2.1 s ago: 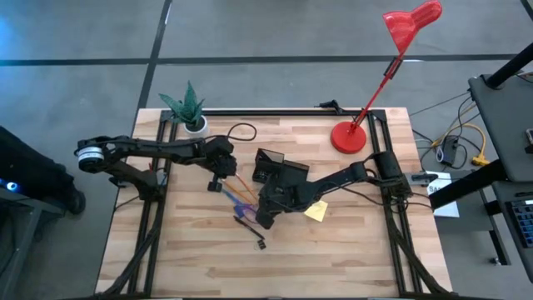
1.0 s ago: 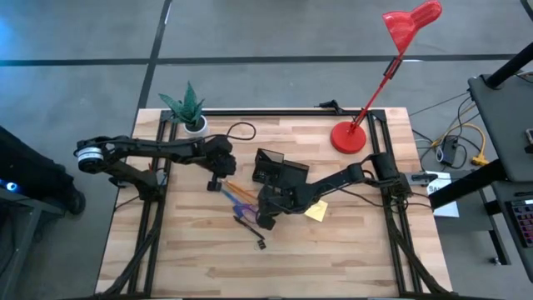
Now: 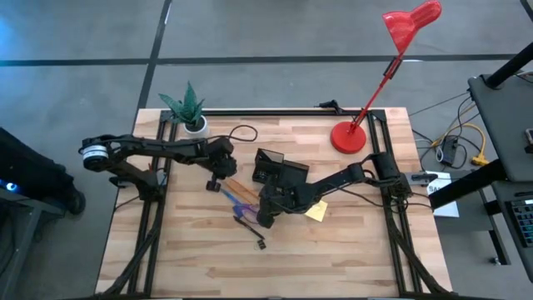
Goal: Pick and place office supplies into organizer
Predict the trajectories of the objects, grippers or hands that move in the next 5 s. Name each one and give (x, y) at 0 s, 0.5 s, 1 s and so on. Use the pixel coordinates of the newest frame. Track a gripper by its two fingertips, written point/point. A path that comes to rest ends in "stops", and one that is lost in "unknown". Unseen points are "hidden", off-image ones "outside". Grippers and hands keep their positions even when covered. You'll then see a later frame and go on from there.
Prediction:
orange pencil: (246, 189) (246, 189) (246, 190) (246, 190) (249, 183) (249, 155) (252, 145) (260, 151) (267, 156) stops
robot's left gripper: (233, 172)/(232, 174) (233, 172)/(231, 177) (233, 174)/(231, 180) (232, 176)/(231, 179) (228, 174)/(228, 174) (225, 143)/(225, 143) (227, 125)/(227, 125) (240, 132)/(239, 132) (252, 140)/(251, 141) (253, 140)/(249, 144) (230, 157)/(227, 166)
robot's right gripper: (266, 201)/(266, 201) (266, 201)/(266, 201) (266, 201)/(266, 201) (266, 201)/(266, 201) (266, 198)/(267, 196) (279, 165)/(284, 163) (284, 157)/(288, 155) (284, 157)/(288, 155) (283, 162)/(286, 160) (284, 163)/(287, 161) (276, 179)/(278, 177)

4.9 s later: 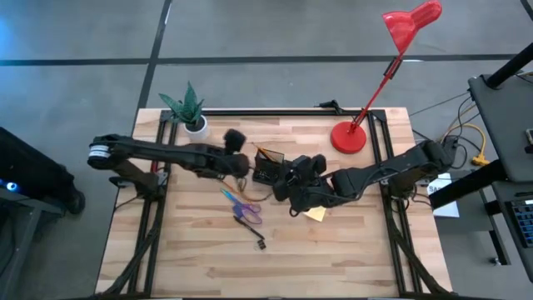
robot's left gripper: (238, 144)/(233, 152) (216, 174)/(215, 185) (210, 180)/(212, 188) (210, 180)/(212, 188) (211, 179)/(213, 187) (211, 179)/(213, 187) (213, 179)/(215, 186) (213, 179)/(215, 187) (213, 179)/(215, 187) (213, 179)/(215, 187) (214, 173)/(216, 181)
robot's right gripper: (281, 167)/(284, 165) (261, 201)/(264, 199) (249, 203)/(251, 200) (246, 198)/(248, 195) (247, 196)/(249, 194) (248, 200)/(250, 198) (243, 202)/(245, 199) (243, 201)/(245, 199) (244, 201)/(244, 200) (235, 187)/(235, 187) (252, 167)/(253, 167)

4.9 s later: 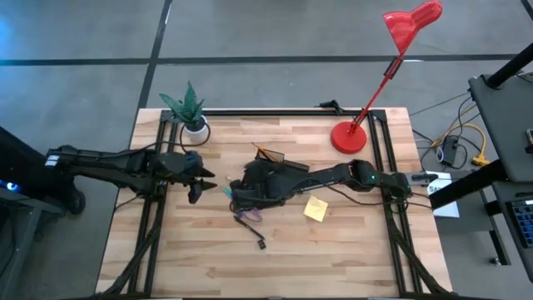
robot's right gripper: (252, 167)/(253, 167) (252, 192)/(252, 191) (248, 196)/(252, 189) (252, 197)/(255, 192) (256, 200)/(257, 197) (257, 200)/(257, 199) (250, 194)/(250, 194) (255, 193)/(255, 193) (259, 203)/(259, 203) stops

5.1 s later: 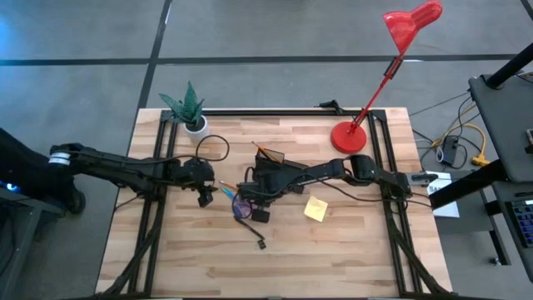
orange pencil: (238, 190) (237, 190) (237, 191) (236, 191) (236, 191) (236, 192) (237, 186) (237, 172) (244, 160) (258, 153) (266, 154)
robot's left gripper: (215, 180)/(218, 188) (216, 179)/(219, 187) (216, 175)/(218, 184) (220, 179)/(220, 188) (219, 180)/(218, 190) (220, 182)/(219, 188) (219, 183)/(219, 184) (218, 166)/(218, 167) (214, 142)/(214, 143) (238, 132)/(237, 133) (247, 136)/(247, 136)
robot's right gripper: (259, 199)/(259, 199) (260, 199)/(260, 199) (258, 199)/(258, 199) (257, 199)/(257, 199) (257, 198)/(257, 198) (256, 198)/(256, 198) (255, 198)/(255, 198) (257, 178)/(257, 178) (281, 148)/(281, 148) (291, 140)/(291, 140) (289, 145)/(290, 144)

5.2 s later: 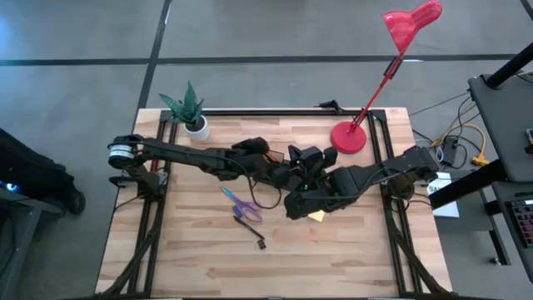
purple scissors with blue blades: (243, 204) (243, 204) (243, 204) (243, 204) (243, 204) (243, 204) (241, 203) (239, 204) (244, 199) (258, 196) (256, 180)
robot's left gripper: (250, 139)/(249, 139) (253, 138)/(249, 140) (245, 137)/(242, 145) (220, 182)/(223, 193) (207, 187)/(211, 196) (207, 186)/(211, 196) (208, 185)/(211, 195) (208, 185)/(211, 195) (207, 184)/(211, 194) (206, 173)/(210, 182) (204, 169)/(208, 179)
robot's right gripper: (290, 146)/(290, 146) (290, 149)/(290, 149) (288, 159)/(288, 159) (267, 214)/(267, 213) (249, 221)/(252, 213) (252, 216)/(254, 209) (251, 210)/(253, 204) (253, 209)/(254, 206) (259, 202)/(259, 200) (273, 199)/(273, 196) (272, 198)/(274, 196)

